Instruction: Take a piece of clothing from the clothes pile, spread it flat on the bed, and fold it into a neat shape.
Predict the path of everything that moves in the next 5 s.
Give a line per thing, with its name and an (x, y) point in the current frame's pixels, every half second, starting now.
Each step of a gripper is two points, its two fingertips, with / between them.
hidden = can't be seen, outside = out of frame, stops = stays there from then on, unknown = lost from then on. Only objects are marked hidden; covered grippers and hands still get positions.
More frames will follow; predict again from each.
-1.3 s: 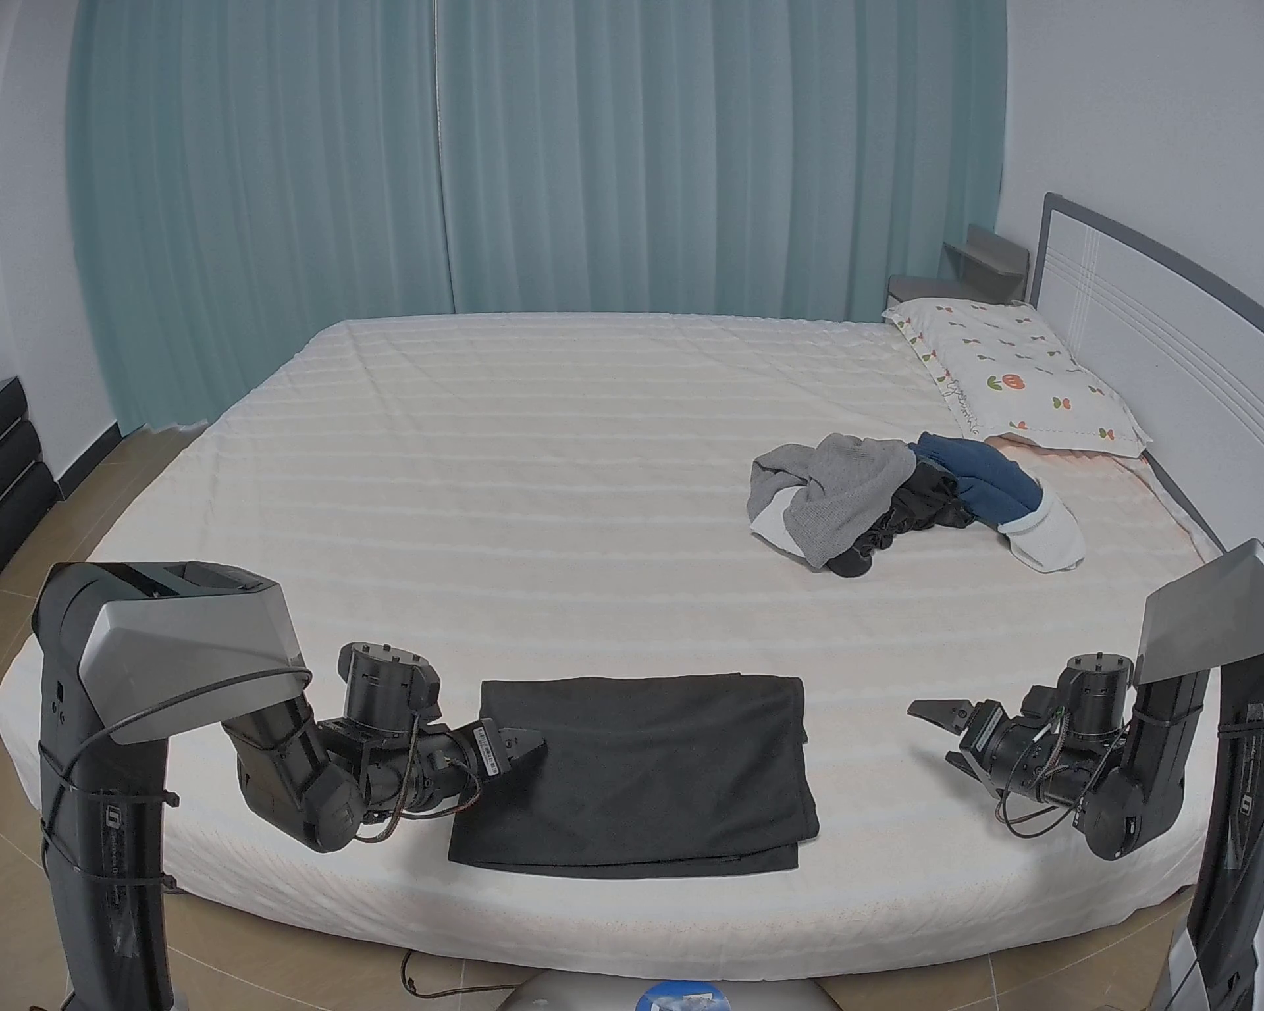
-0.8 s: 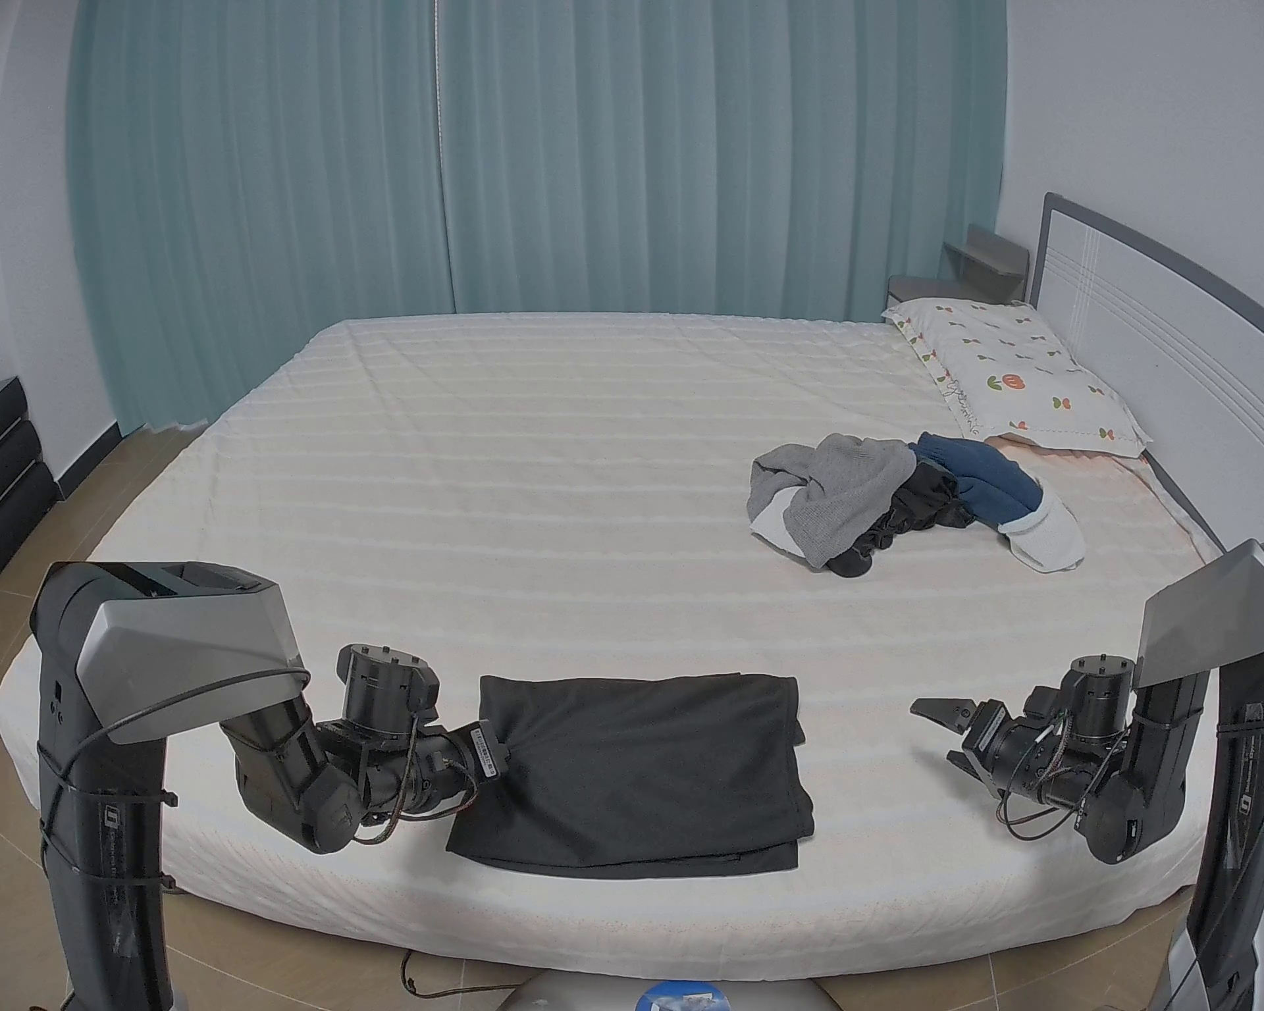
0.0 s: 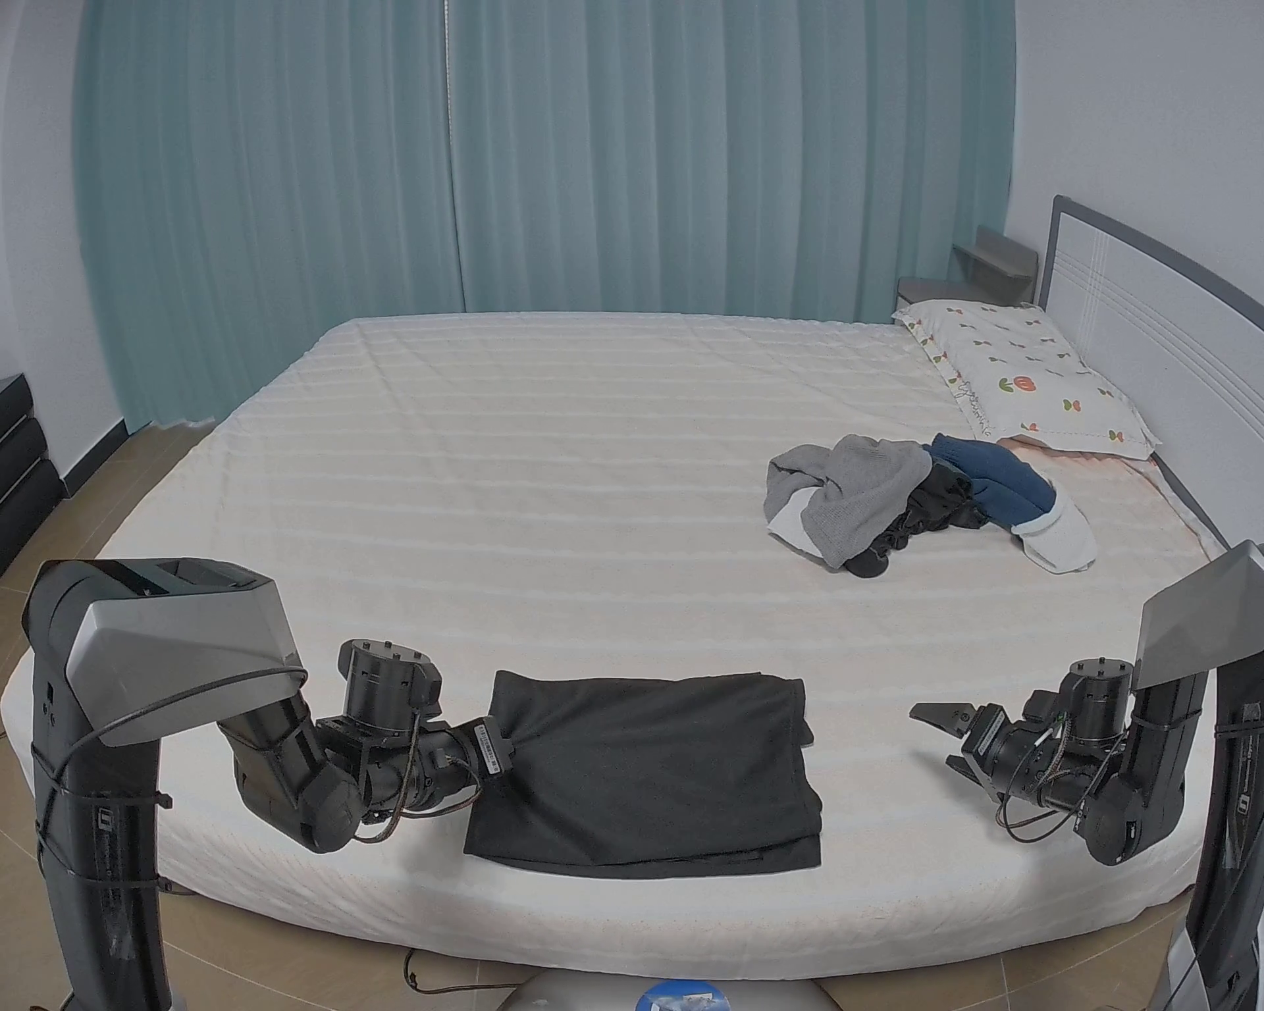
robot's left gripper: (500, 748)/(506, 746) (495, 747)/(501, 745) (495, 747)/(501, 745) (494, 756)/(500, 754) (463, 773)/(537, 751) (473, 716)/(543, 679) (499, 690)/(505, 686) (483, 684)/(487, 681) (455, 697)/(501, 666) (400, 638)/(467, 584) (261, 580)/(341, 521)
robot's right gripper: (918, 702)/(952, 750) (917, 703)/(951, 752) (917, 702)/(951, 751) (917, 702)/(951, 751) (917, 701)/(951, 750) (916, 701)/(950, 749) (916, 701)/(950, 749) (916, 701)/(950, 749) (922, 689)/(955, 737) (966, 629)/(1002, 671) (1093, 602)/(1131, 626)

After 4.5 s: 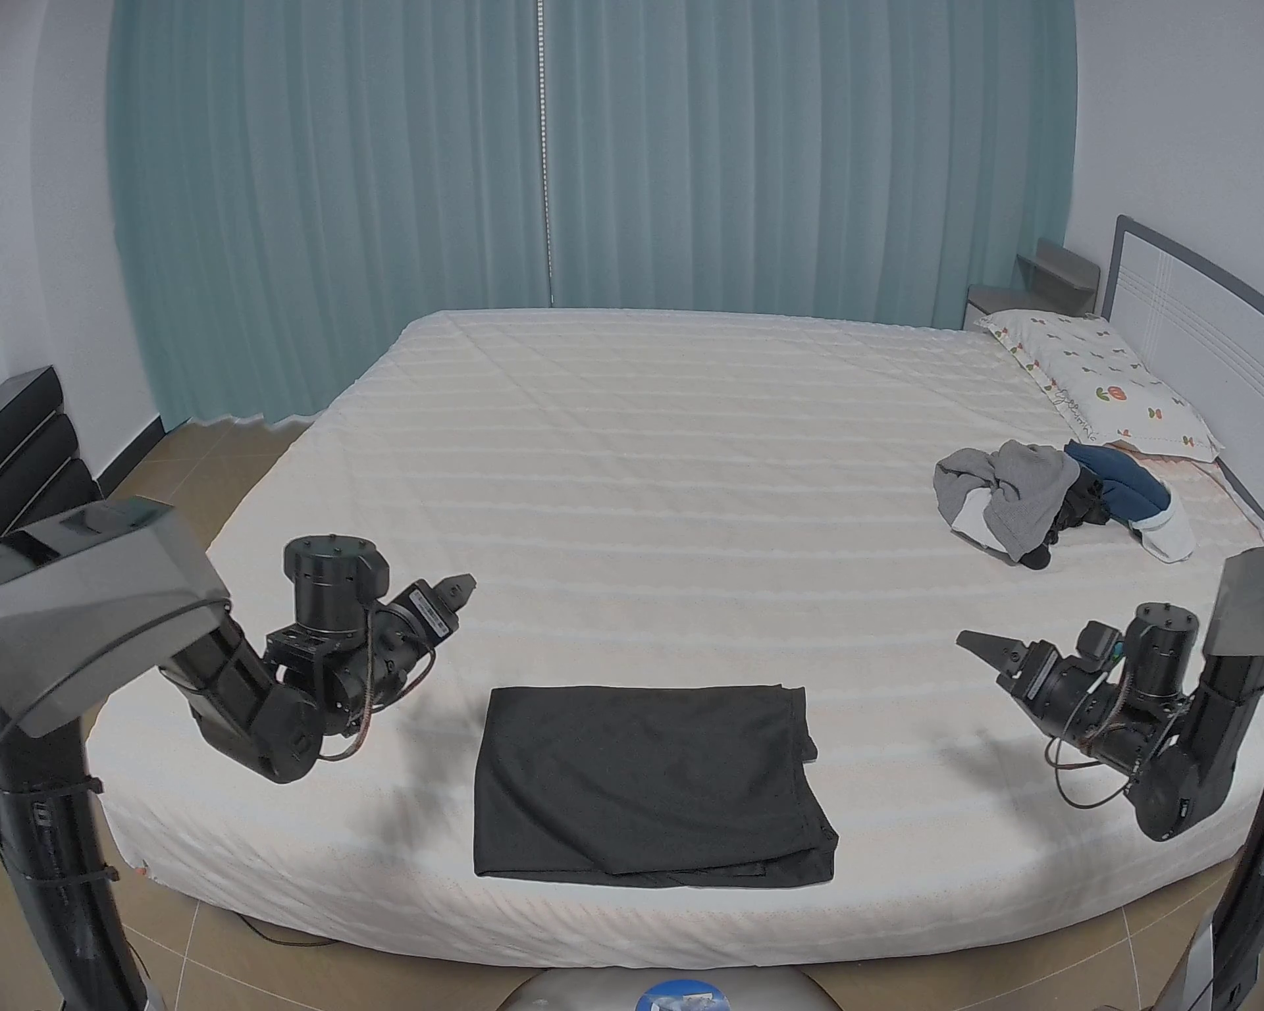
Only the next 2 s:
robot's left gripper: (400, 638)/(467, 584) (261, 580)/(341, 521) (104, 591)/(187, 539) outside/(27, 679) outside/(56, 823)
robot's right gripper: (966, 629)/(1002, 671) (1093, 602)/(1131, 626) (1144, 744)/(1186, 730) (1163, 868)/(1219, 808) (1182, 854)/(1251, 808)

